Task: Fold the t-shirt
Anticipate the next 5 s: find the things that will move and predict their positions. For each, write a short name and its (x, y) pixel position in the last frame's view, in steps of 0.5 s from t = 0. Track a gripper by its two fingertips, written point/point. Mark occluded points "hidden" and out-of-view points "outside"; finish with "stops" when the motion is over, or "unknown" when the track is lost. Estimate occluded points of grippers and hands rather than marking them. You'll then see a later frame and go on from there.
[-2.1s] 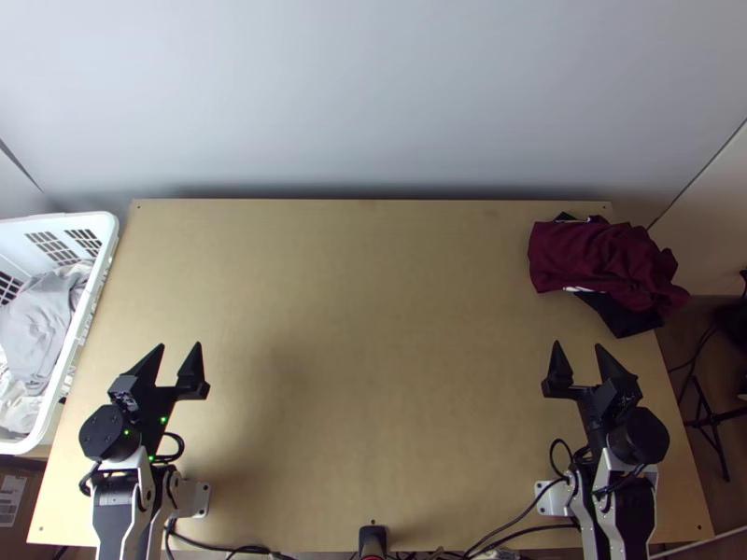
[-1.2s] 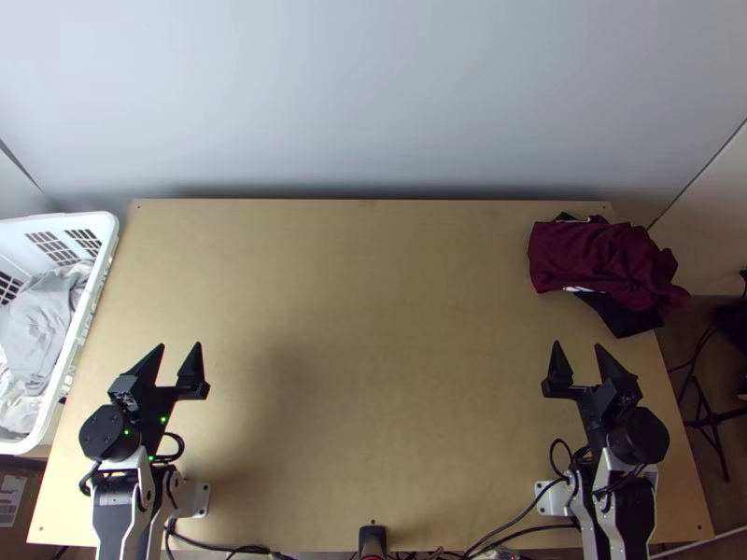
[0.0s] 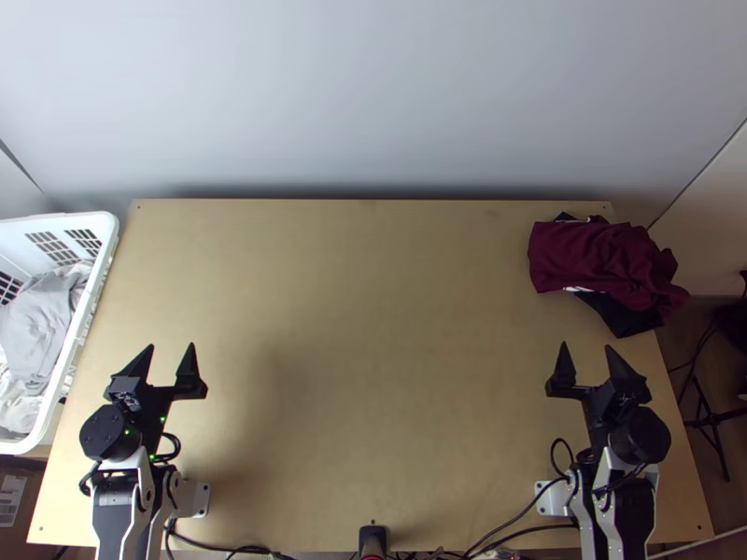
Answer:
robot's left gripper: (158, 347)/(200, 347) (152, 337)/(194, 338) (120, 291)/(169, 292) (99, 212)/(148, 206) (115, 169)/(162, 163) (61, 193)/(105, 180) outside/(36, 229) outside/(28, 244) (8, 272)/(44, 260) (25, 284)/(61, 275) (27, 286)/(35, 285)
robot's right gripper: (559, 342)/(606, 345) (563, 335)/(612, 338) (586, 290)/(641, 291) (567, 205)/(621, 203) (539, 167)/(592, 164) (507, 174)/(559, 167) (484, 213)/(533, 205) (485, 240)/(532, 230) (491, 250)/(537, 241) (495, 257)/(542, 247) (496, 260)/(542, 250)

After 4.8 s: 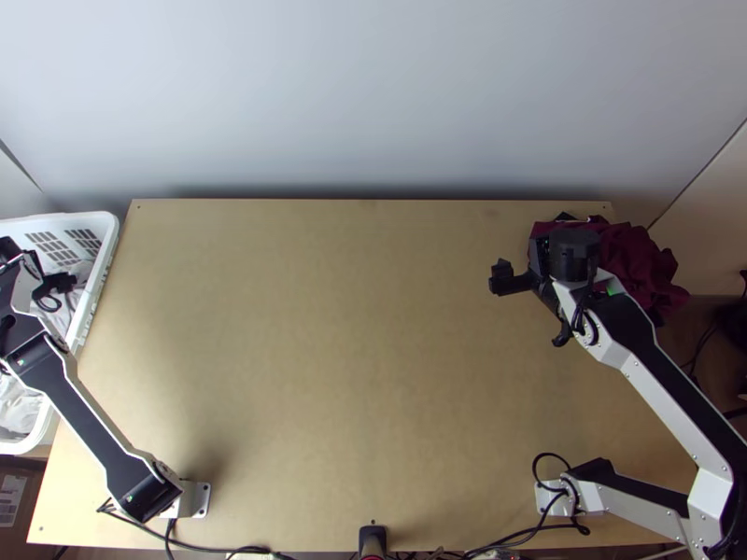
light grey t-shirt: (35, 327) (35, 327) (35, 327) (35, 325) (34, 317) (32, 308) (32, 299) (37, 298) (49, 313) (97, 256) (157, 219)
robot's left gripper: (19, 288)/(54, 282) (21, 284)/(21, 284) outside/(28, 283) (15, 294)/(29, 291) outside outside outside outside outside outside outside
robot's right gripper: (496, 260)/(542, 250) (495, 261)/(541, 251) (495, 266)/(540, 255) (497, 266)/(543, 255) (499, 265)/(545, 254) (492, 269)/(537, 257) (477, 287)/(520, 274) (475, 316)/(517, 305) (476, 330)/(517, 320) (476, 340)/(517, 330) (484, 340)/(525, 332)

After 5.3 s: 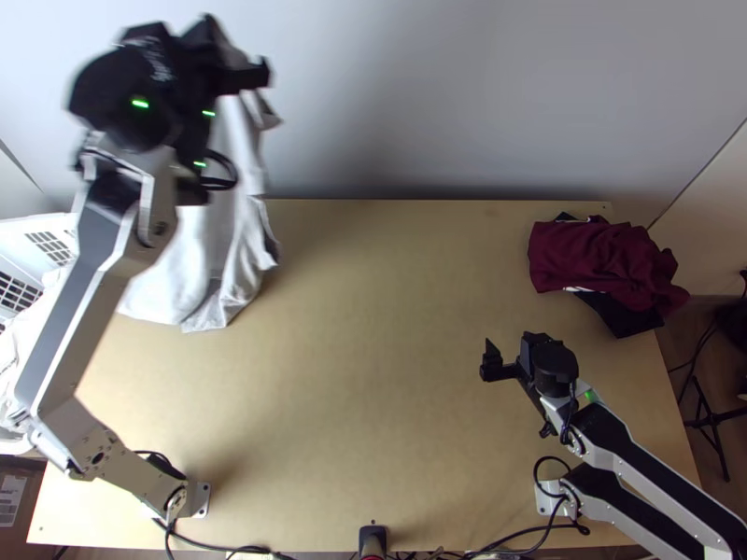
light grey t-shirt: (204, 216) (271, 217) (337, 218) (386, 219) (374, 214) (356, 224) (345, 238) (370, 250) (406, 265) (423, 281) (425, 288)
robot's left gripper: (211, 12)/(211, 12) (347, 1)/(347, 1) (425, 35)/(425, 35) (407, 36)/(407, 36) (366, 21)/(366, 21) (304, 8)/(304, 8) (283, 62)/(283, 62) (315, 120)/(315, 120) (322, 106)/(339, 106) (250, 106)/(298, 107) (226, 224)/(274, 236)
robot's right gripper: (483, 340)/(524, 332) (481, 340)/(522, 333) (470, 337)/(509, 330) (407, 348)/(443, 330) (377, 337)/(404, 320) (400, 303)/(400, 303) (428, 277)/(428, 277) (464, 255)/(464, 255) (503, 254)/(503, 254) (517, 240)/(517, 240) (523, 236)/(523, 236)

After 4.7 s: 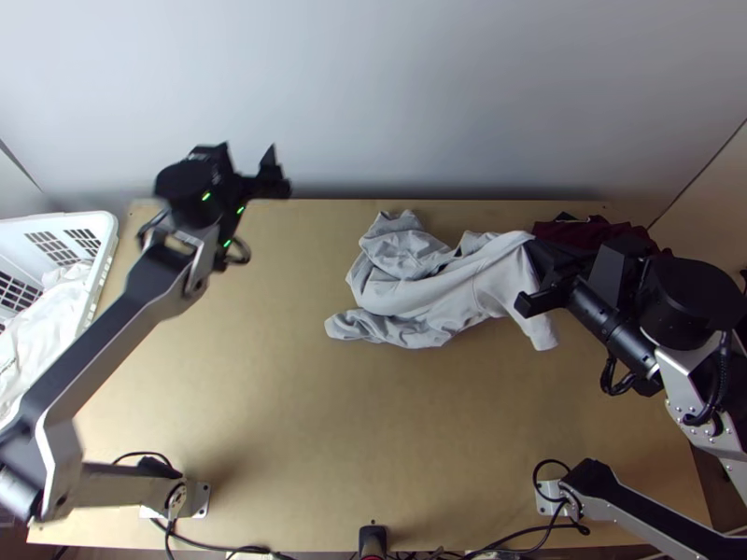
light grey t-shirt: (430, 287) (423, 289) (423, 289) (425, 289) (427, 288) (430, 287) (431, 285) (407, 281) (399, 269) (377, 300) (362, 317)
robot's left gripper: (228, 139)/(277, 143) (236, 265)/(281, 283) (326, 319)/(353, 357) (392, 345)/(400, 384) (418, 341)/(421, 376) (400, 312)/(405, 337) (384, 303)/(384, 303) (300, 237)/(300, 237) (258, 280)/(258, 280) (261, 309)/(261, 309) (261, 326)/(261, 326)
robot's right gripper: (521, 237)/(521, 237) (518, 237)/(518, 237) (515, 239)/(515, 239) (519, 235)/(519, 235) (524, 236)/(524, 236) (530, 237)/(530, 237) (530, 236)/(530, 236) (542, 213)/(542, 213) (557, 105)/(557, 105) (502, 172)/(502, 172) (451, 265)/(451, 265)

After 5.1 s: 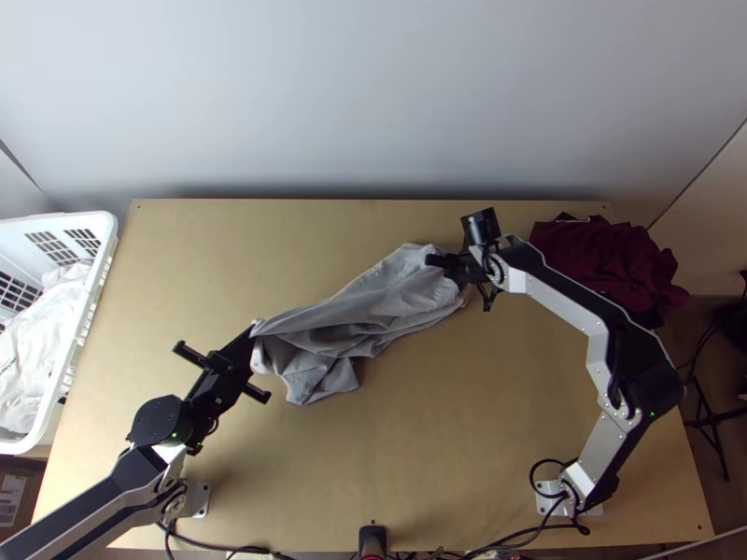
light grey t-shirt: (360, 320) (357, 320) (350, 320) (350, 320) (350, 320) (350, 320) (352, 317) (359, 306) (378, 285) (398, 280) (418, 276)
robot's left gripper: (258, 325)/(258, 325) (245, 320)/(245, 320) (237, 319)/(237, 319) (235, 322)/(235, 322) (237, 324)/(237, 324) (237, 324)/(237, 324) (236, 325)/(236, 325) (235, 334)/(235, 334) (253, 360)/(255, 361) (268, 373)/(286, 401) (297, 349)/(314, 377)
robot's right gripper: (447, 269)/(447, 269) (412, 235)/(412, 235) (380, 234)/(385, 234) (380, 233)/(416, 232) (388, 255)/(425, 252) (385, 282)/(405, 278) (404, 254)/(405, 253) (433, 184)/(434, 184) (481, 110)/(481, 110) (489, 101)/(490, 101) (490, 105)/(490, 105)

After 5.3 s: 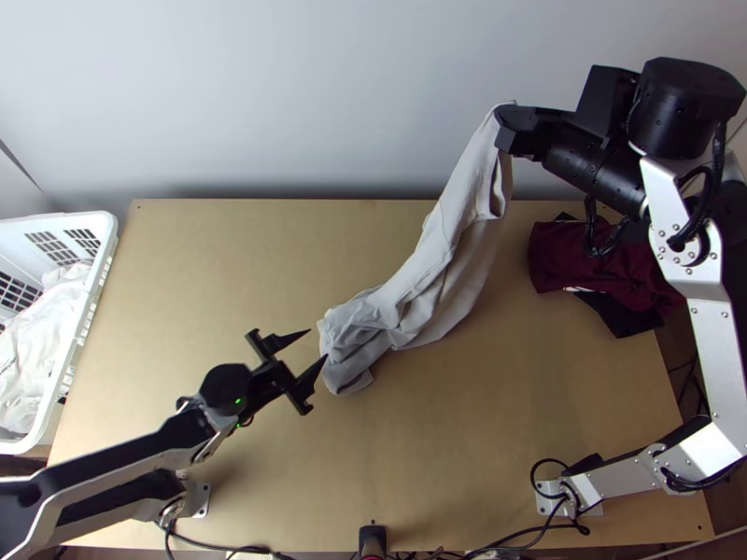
light grey t-shirt: (430, 273) (430, 273) (430, 274) (426, 275) (417, 318) (408, 362) (393, 383) (368, 374) (343, 364) (343, 332) (348, 294)
robot's left gripper: (312, 330)/(330, 357) (325, 334)/(338, 360) (336, 338)/(337, 340) (314, 305)/(314, 305) (162, 226)/(162, 226) outside outside (63, 307)/(63, 307) (155, 263)/(155, 263) (187, 205)/(187, 205) (202, 187)/(202, 187)
robot's right gripper: (492, 107)/(492, 108) (493, 108)/(493, 108) (492, 113)/(492, 113) (506, 118)/(506, 119) (627, 134)/(627, 134) outside outside (688, 226)/(688, 227) (541, 215)/(541, 215) (500, 161)/(500, 161) (492, 139)/(492, 139)

